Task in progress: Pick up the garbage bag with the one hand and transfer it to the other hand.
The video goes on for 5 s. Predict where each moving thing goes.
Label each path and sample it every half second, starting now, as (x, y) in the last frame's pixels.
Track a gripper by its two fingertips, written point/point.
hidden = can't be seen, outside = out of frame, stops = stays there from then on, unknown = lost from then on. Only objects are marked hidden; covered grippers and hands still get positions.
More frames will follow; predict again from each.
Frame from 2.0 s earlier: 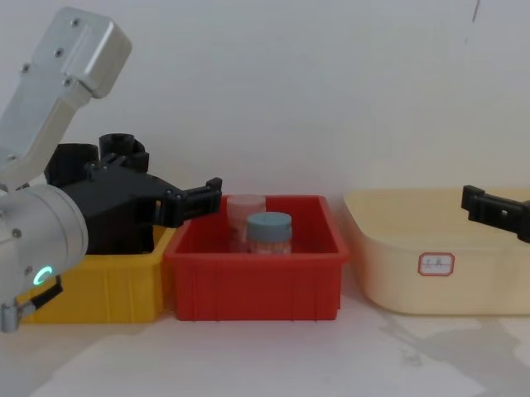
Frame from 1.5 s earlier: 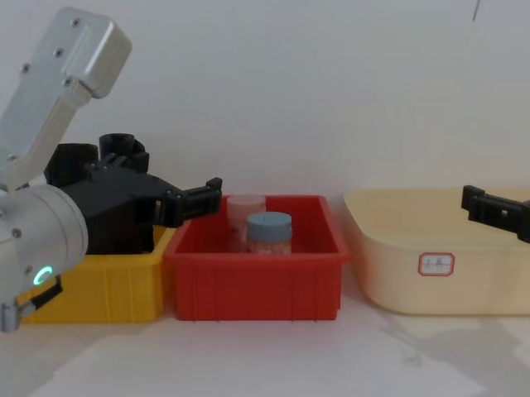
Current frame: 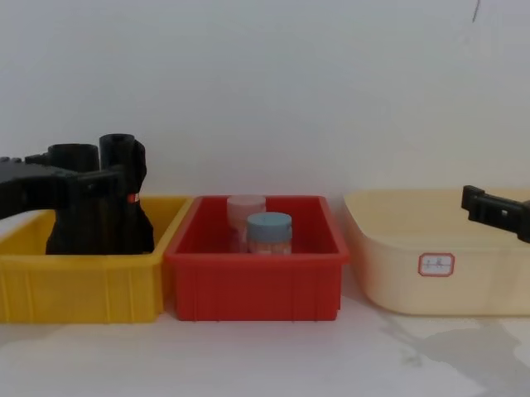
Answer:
black garbage bag roll: (75, 221) (75, 221) (75, 221) (74, 221) (73, 220) (72, 220) (105, 178) (163, 101) (222, 73) (272, 80) (302, 82)
left gripper: (121, 181)/(79, 165) (102, 188)/(64, 173) (101, 196)/(65, 180) (100, 196)/(72, 183) (99, 195)/(79, 185) (99, 194)/(86, 187) (129, 153)/(117, 146) (187, 74)/(179, 71) (247, 44)/(241, 44) (297, 51)/(291, 51) (324, 53)/(318, 52)
right gripper: (472, 208)/(465, 197) (472, 208)/(465, 197) (472, 208)/(465, 197) (472, 207)/(465, 197) (472, 207)/(465, 196) (472, 207)/(465, 196) (461, 173)/(451, 165) (438, 112)/(425, 109) (427, 96)/(417, 95) (415, 93)/(407, 92) (380, 99)/(372, 96)

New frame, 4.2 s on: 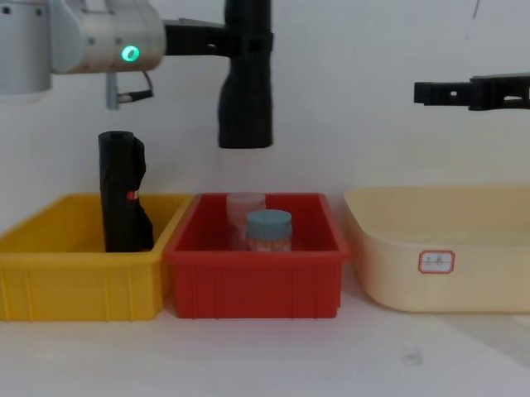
black garbage bag roll: (247, 71) (289, 85) (311, 79) (333, 85) (348, 93) (356, 95) (364, 96) (369, 99) (373, 103) (377, 106) (382, 98)
left gripper: (272, 42)/(266, 42) (314, 57)/(307, 56) (331, 50)/(325, 50) (351, 51)/(344, 51) (368, 60)/(361, 60) (377, 60)/(370, 60) (387, 61)/(379, 61) (392, 65)/(384, 65) (396, 70)/(388, 69) (399, 74)/(392, 73) (411, 72)/(388, 74)
right gripper: (425, 93)/(416, 93) (408, 93)/(401, 91) (361, 103)/(354, 99) (328, 116)/(325, 112) (334, 127)/(331, 121) (345, 140)/(340, 131) (356, 153)/(349, 142) (356, 152)/(351, 142) (353, 149)/(352, 140) (351, 146)/(353, 139) (354, 138)/(356, 132)

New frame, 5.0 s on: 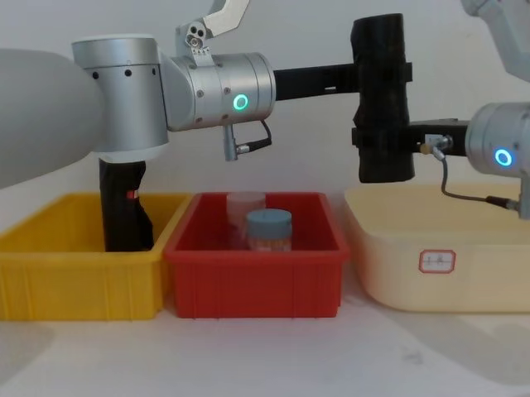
black garbage bag roll: (382, 98) (405, 101) (434, 118) (456, 129) (465, 161) (471, 198) (477, 236) (479, 243) stops
left gripper: (411, 72)/(388, 74) (402, 67)/(383, 70) (406, 56)/(386, 59) (385, 54)/(369, 55) (338, 62)/(326, 63) (287, 73)/(277, 73) (236, 83)/(229, 83) (218, 85)/(212, 85) (210, 85)/(206, 85) stops
right gripper: (354, 138)/(356, 132) (378, 139)/(380, 132) (409, 153)/(411, 146) (432, 164)/(433, 156) (435, 168)/(435, 161) (433, 171)/(431, 166) (431, 175)/(428, 171) (385, 176)/(382, 173) (334, 179)/(332, 177) (295, 192)/(296, 189) (268, 213)/(268, 209)

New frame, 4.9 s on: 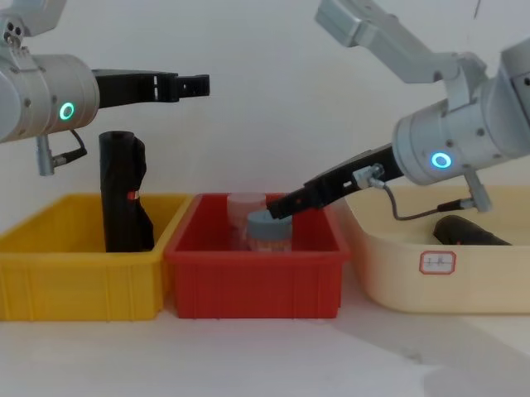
toothpick jar with blue lid: (269, 248) (269, 248) (269, 248) (270, 248) (272, 246) (277, 230) (297, 175) (342, 116) (378, 156) (382, 238) (377, 240)
right gripper: (272, 212)/(271, 208) (253, 217)/(256, 212) (242, 225)/(249, 218) (245, 235)/(250, 226) (248, 237)/(252, 229) (254, 216)/(258, 210) (276, 154)/(282, 149) (325, 91)/(331, 87) (372, 88)/(379, 84) (394, 94)/(402, 92) (393, 74)/(401, 74)

